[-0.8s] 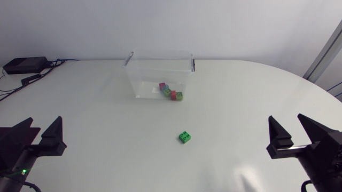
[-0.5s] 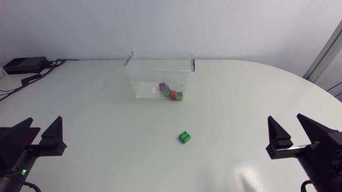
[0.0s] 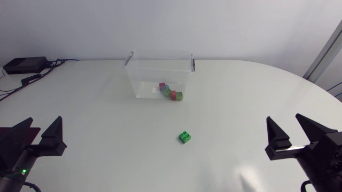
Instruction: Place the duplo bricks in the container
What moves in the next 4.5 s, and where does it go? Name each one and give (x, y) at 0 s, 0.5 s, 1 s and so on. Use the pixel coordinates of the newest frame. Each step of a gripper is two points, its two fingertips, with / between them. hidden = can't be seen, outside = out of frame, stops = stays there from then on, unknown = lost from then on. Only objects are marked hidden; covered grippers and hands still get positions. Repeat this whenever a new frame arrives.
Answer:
robot's right gripper: (263, 120)/(293, 117) (263, 120)/(294, 116) (248, 121)/(275, 112) (219, 139)/(239, 125) (199, 141)/(217, 127) (182, 145)/(198, 131) (177, 145)/(192, 132) (180, 141)/(191, 132) (182, 139)/(188, 135) (182, 132)/(188, 128)

